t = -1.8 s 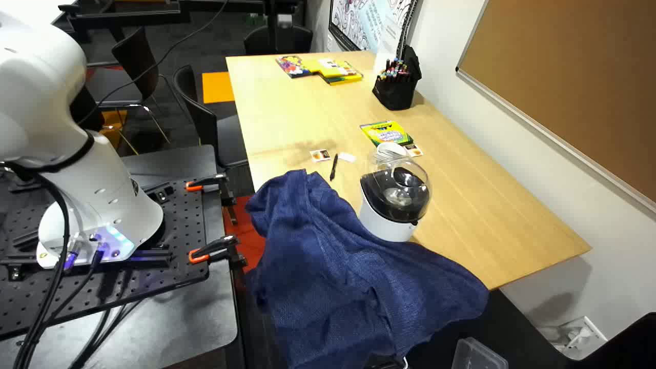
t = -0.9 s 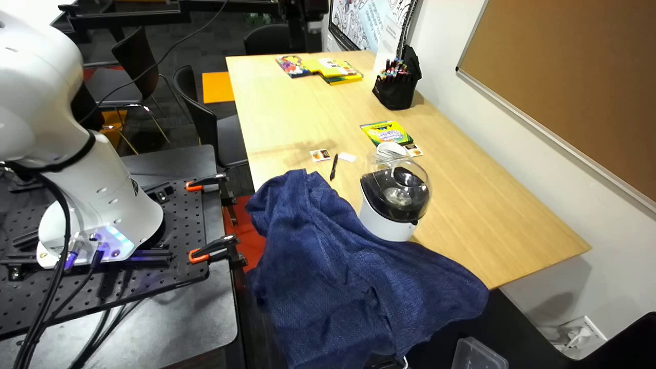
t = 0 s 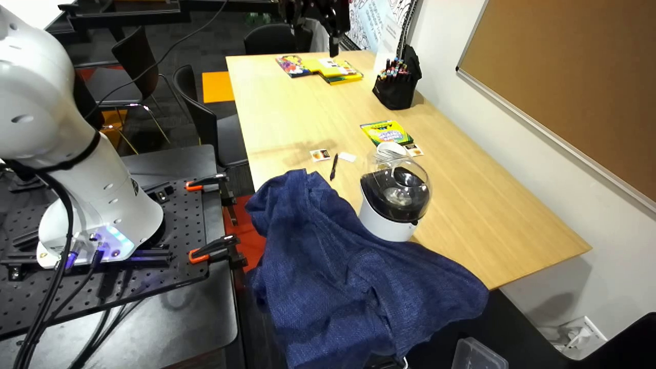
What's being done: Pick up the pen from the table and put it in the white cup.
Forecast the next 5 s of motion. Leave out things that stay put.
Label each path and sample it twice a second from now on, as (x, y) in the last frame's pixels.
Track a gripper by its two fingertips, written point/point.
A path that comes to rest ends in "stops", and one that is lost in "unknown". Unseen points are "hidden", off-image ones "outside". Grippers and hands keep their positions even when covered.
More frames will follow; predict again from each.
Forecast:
gripper: (335, 55)/(303, 48) (326, 69)/(292, 62) (327, 95)/(295, 89) (325, 104)/(294, 97) (332, 101)/(301, 99) (332, 123)/(303, 122) (331, 142)/(305, 140) (335, 149)/(309, 148) (336, 155)/(311, 154) (338, 158)/(315, 156) (340, 163)/(319, 161)

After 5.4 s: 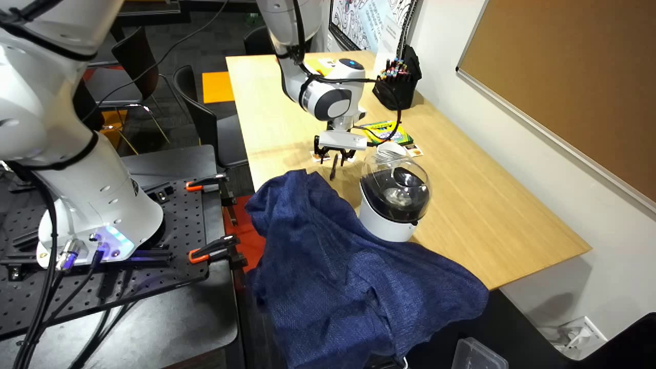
black pen: (334, 167) (334, 167) (335, 164) (340, 148) (353, 129) (368, 124) (376, 124) (382, 124) (397, 126) (406, 126) (411, 126)
gripper: (342, 164)/(323, 163) (342, 166)/(326, 164) (336, 167)/(333, 166) (341, 148)/(338, 148) (356, 128)/(353, 127) (371, 125)/(368, 124) (381, 123)/(378, 121) (382, 124)/(379, 123) (399, 127)/(397, 126) (407, 127)/(405, 126) (413, 126)/(412, 125)

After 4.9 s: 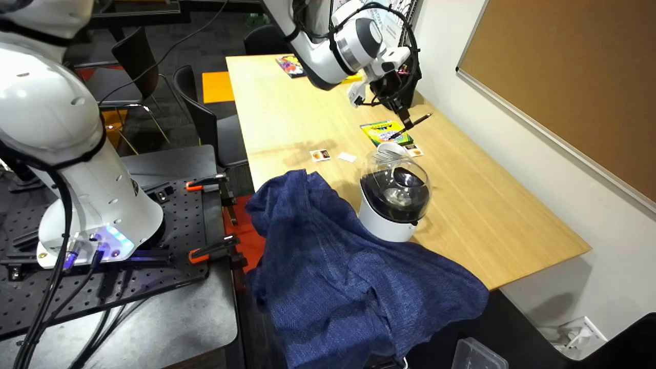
black pen: (410, 127) (412, 122) (409, 122) (400, 128) (397, 133) (399, 137) (399, 145) (399, 152) (399, 159) stops
gripper: (410, 127)/(409, 126) (414, 122)/(414, 120) (409, 123)/(408, 121) (400, 129)/(400, 128) (396, 135)/(396, 133) (399, 138)/(398, 137) (398, 144)/(398, 142) (398, 149)/(396, 142) (400, 146)/(397, 138) (411, 128)/(410, 120) (425, 100)/(425, 93)

